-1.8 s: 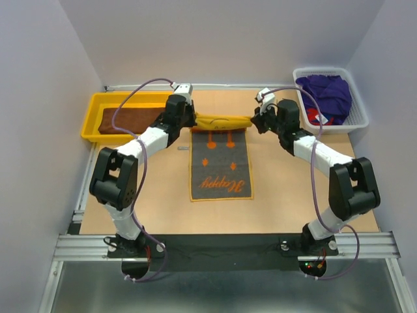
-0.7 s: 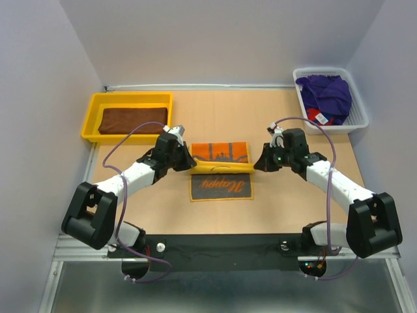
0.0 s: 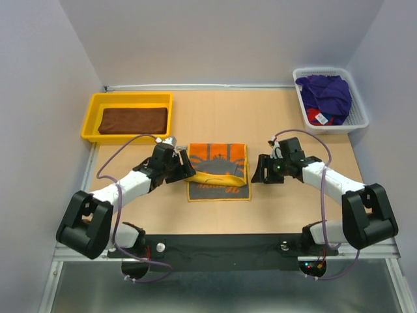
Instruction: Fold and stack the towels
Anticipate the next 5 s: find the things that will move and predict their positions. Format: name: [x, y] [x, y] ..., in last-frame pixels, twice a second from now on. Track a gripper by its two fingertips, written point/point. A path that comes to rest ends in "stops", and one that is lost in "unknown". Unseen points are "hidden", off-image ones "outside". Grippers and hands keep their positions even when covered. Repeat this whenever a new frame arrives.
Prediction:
robot's left gripper: [181, 176]/[195, 172] [180, 172]/[194, 167] [180, 188]/[189, 184] [187, 187]/[190, 187] [189, 187]/[190, 187] [190, 187]/[190, 187] [190, 187]/[190, 187] [191, 187]/[191, 187] [190, 187]/[190, 187] [190, 186]/[190, 186] [190, 197]/[190, 197]
robot's right gripper: [251, 181]/[262, 182] [238, 181]/[248, 178] [245, 189]/[254, 189] [243, 189]/[249, 191] [241, 190]/[246, 192] [242, 192]/[246, 193] [241, 191]/[245, 192] [243, 192]/[243, 192] [243, 185]/[243, 185] [248, 184]/[248, 184] [252, 194]/[252, 194]

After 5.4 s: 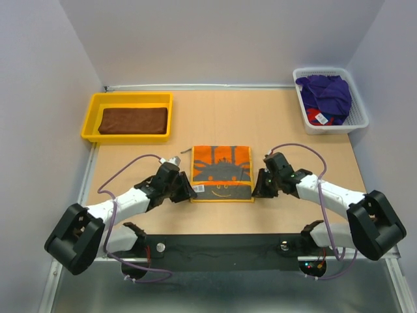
robot's left gripper: [190, 196]/[196, 194] [183, 165]/[194, 161] [199, 152]/[201, 151] [198, 153]/[200, 152] [198, 153]/[200, 152] [196, 154]/[201, 152] [184, 130]/[203, 129] [172, 137]/[192, 141] [175, 134]/[194, 139] [185, 138]/[198, 143] [191, 141]/[200, 144]
robot's right gripper: [252, 195]/[254, 196] [241, 152]/[248, 153] [245, 144]/[251, 146] [249, 146]/[254, 148] [238, 144]/[242, 145] [244, 148]/[248, 149] [246, 140]/[254, 138] [245, 149]/[250, 145] [244, 149]/[248, 146] [247, 148]/[247, 148] [248, 148]/[248, 148]

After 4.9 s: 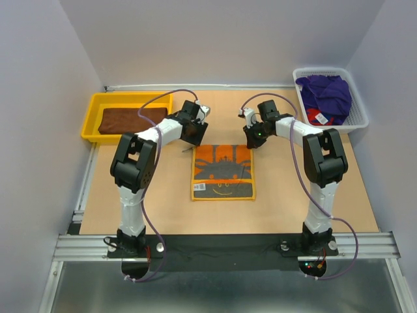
robot's left gripper: [191, 140]/[200, 144] [191, 141]/[200, 144] [192, 134]/[202, 137] [192, 142]/[200, 146] [193, 144]/[199, 147] [198, 145]/[198, 145] [196, 140]/[196, 140] [193, 145]/[193, 145] [192, 165]/[192, 165] [192, 177]/[192, 177] [185, 180]/[200, 179]
robot's right gripper: [247, 148]/[247, 148] [248, 148]/[248, 148] [248, 147]/[248, 147] [249, 147]/[249, 147] [249, 147]/[249, 147] [249, 147]/[249, 147] [250, 144]/[250, 144] [251, 145]/[251, 145] [252, 167]/[252, 167] [252, 179]/[252, 179] [247, 179]/[255, 178]

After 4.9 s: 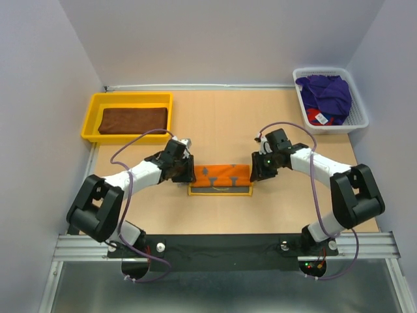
orange and grey patterned towel: [221, 180] [221, 180] [220, 181] [218, 182] [219, 181] [226, 179] [230, 176] [229, 178] stops
robot's left gripper: [187, 180]/[196, 180] [191, 175]/[205, 175] [193, 192]/[198, 190] [184, 177]/[200, 171] [170, 178]/[185, 172] [171, 177]/[186, 172] [175, 185]/[187, 180] [175, 184]/[187, 178] [182, 183]/[195, 174] [195, 188]/[206, 178] [200, 188]/[206, 182]
robot's right gripper: [249, 181]/[255, 180] [240, 179]/[246, 178] [249, 194]/[252, 194] [231, 180]/[241, 178] [217, 197]/[226, 193] [232, 190]/[242, 185] [203, 198]/[213, 190] [204, 197]/[206, 195] [207, 193]/[207, 193] [205, 191]/[205, 191] [203, 191]/[203, 191]

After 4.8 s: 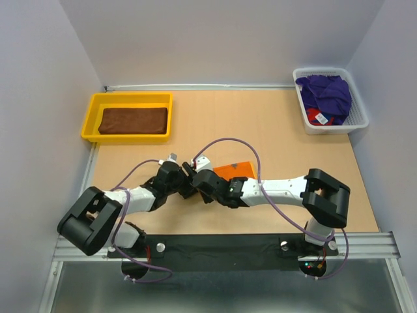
orange and grey patterned towel: [227, 179] [227, 179] [213, 156] [187, 127] [166, 116] [156, 117] [145, 117] [144, 118] [143, 118] [142, 119] [138, 119]
robot's left gripper: [199, 188]/[208, 180] [201, 185]/[202, 184] [194, 157]/[194, 157] [168, 118]/[169, 117] [134, 108]/[135, 108] [130, 111]/[131, 111] [125, 111]/[125, 111] [122, 113]/[122, 112] [121, 112]/[121, 112] [119, 113]/[119, 113] [116, 114]/[117, 114]
robot's right gripper: [203, 190]/[203, 190] [204, 192]/[204, 192] [200, 194]/[219, 182] [208, 197]/[227, 185] [211, 201]/[228, 187] stops

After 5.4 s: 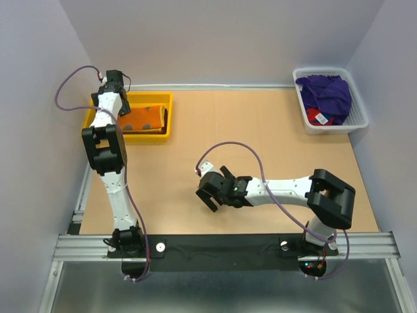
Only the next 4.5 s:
red and blue towel: [319, 117] [319, 117] [319, 117] [319, 117] [319, 117] [319, 116] [320, 113] [320, 109] [319, 104] [319, 104]
robot's left gripper: [102, 119]/[120, 116] [142, 97]/[147, 95] [160, 111]/[164, 110] [161, 112]/[165, 110] [137, 108]/[154, 104] [138, 144]/[159, 140] stops
robot's right gripper: [213, 199]/[229, 184] [220, 180]/[239, 169] [226, 181]/[246, 171] [230, 171]/[250, 162] [300, 110]/[322, 117] [328, 91]/[341, 101] [336, 86]/[339, 89] [333, 91]/[346, 99] [333, 84]/[346, 90] [332, 93]/[335, 94]

